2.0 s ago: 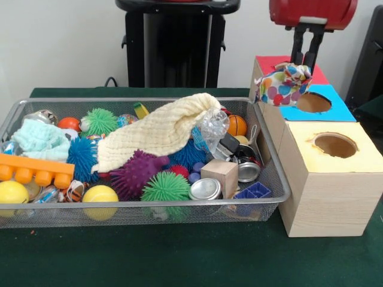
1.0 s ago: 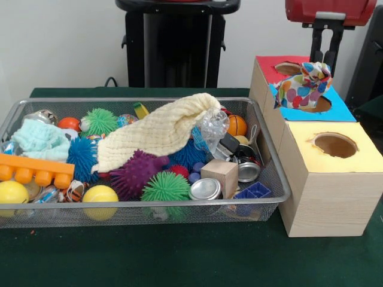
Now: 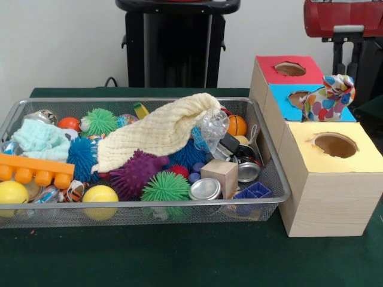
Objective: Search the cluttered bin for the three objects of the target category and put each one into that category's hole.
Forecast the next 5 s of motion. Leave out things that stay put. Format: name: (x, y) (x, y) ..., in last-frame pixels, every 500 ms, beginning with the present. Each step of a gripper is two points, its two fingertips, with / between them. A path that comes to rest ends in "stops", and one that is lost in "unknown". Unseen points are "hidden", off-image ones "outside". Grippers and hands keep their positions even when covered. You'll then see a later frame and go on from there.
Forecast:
crumpled polka-dot paper: (329, 99) (329, 108) (334, 118) (340, 123) (349, 129) (351, 133) (341, 139) (338, 140) (338, 140) (340, 140) (344, 138)
gripper: (340, 89)/(340, 89) (341, 98)/(341, 98) (347, 106)/(347, 106) (349, 115)/(349, 115) (361, 118)/(361, 118) (362, 121)/(362, 121) (355, 130)/(355, 130) (340, 132)/(340, 132) (340, 132)/(340, 132) (347, 132)/(337, 132) (356, 132)/(329, 132)

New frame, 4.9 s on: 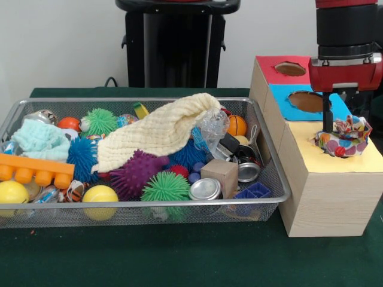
gripper: (356, 132)/(329, 132) (356, 130)/(329, 131) (365, 112)/(338, 113) (377, 75)/(349, 78) (356, 62)/(329, 64) (306, 67)/(280, 68) (261, 68)/(236, 67) (217, 73)/(192, 70) (162, 81)/(136, 77) (119, 87)/(94, 82) (109, 88)/(85, 83)

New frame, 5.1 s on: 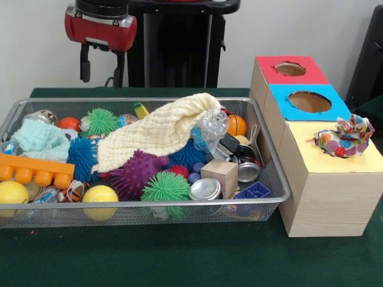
gripper: (109, 88)/(85, 83) (101, 82)/(78, 78) (83, 86)/(61, 82) (80, 100)/(59, 96) (85, 110)/(64, 108) (82, 112)/(62, 110) (69, 117)/(48, 114) (62, 126)/(41, 123) (55, 129)/(33, 127) (51, 138)/(29, 136) (56, 154)/(34, 152)

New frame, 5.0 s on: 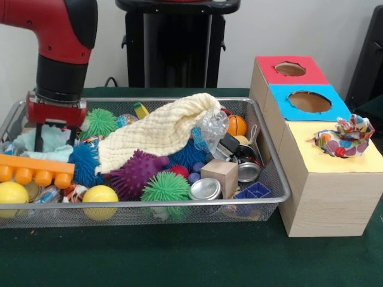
mint green cloth: (44, 145) (45, 146) (44, 146) (48, 145) (74, 141) (116, 139) (148, 141) (171, 133) (206, 129) (218, 126) (198, 135)
cream cloth: (157, 131) (157, 131) (157, 131) (157, 131) (163, 130) (166, 130) (169, 129) (159, 131) (156, 132) stops
blue spiky ball: (85, 164) (85, 165) (84, 165) (87, 165) (95, 174) (93, 177) (88, 174) stops
yellow ball: (100, 203) (100, 203) (100, 203) (101, 203) (113, 203) stops
gripper: (60, 157)/(38, 155) (58, 162)/(57, 162) (54, 161)/(54, 161) (62, 157)/(62, 157) (101, 150)/(101, 150) (153, 145)/(153, 145) (182, 135)/(182, 135) (200, 118)/(200, 118) (228, 99)/(228, 99) (233, 92)/(233, 92) (211, 98)/(192, 95)

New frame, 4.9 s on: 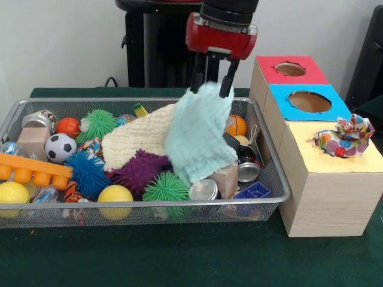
mint green cloth: (201, 133) (189, 138) stops
gripper: (211, 94)/(211, 94) (197, 101)/(173, 97) (187, 101)/(163, 97) (160, 99)/(136, 94) (122, 97)/(100, 91) (113, 96)/(91, 90) (115, 100)/(93, 94) (116, 110)/(94, 105) (113, 114)/(91, 109) (104, 116)/(83, 111) (106, 123)/(85, 119)

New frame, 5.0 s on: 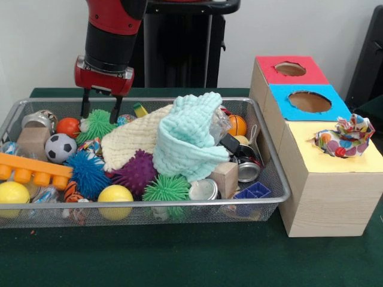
cream cloth: (156, 132) (156, 132) (156, 132) (155, 133) (154, 133) (153, 134) (151, 135) (150, 136) (148, 136) (144, 132) (142, 127)
small crumpled polka-dot paper: (91, 149) (91, 149) (91, 149) (91, 149) (90, 149) (88, 151) (88, 153) (88, 154) (87, 155) (79, 141) (77, 120)
gripper: (106, 123)/(85, 119) (109, 131)/(88, 128) (110, 136)/(89, 133) (107, 137)/(86, 134) (101, 141)/(81, 138) (96, 150)/(75, 147) (96, 158)/(74, 155) (93, 163)/(77, 161) (83, 162)/(83, 162) (81, 143)/(81, 143) (79, 118)/(79, 118)

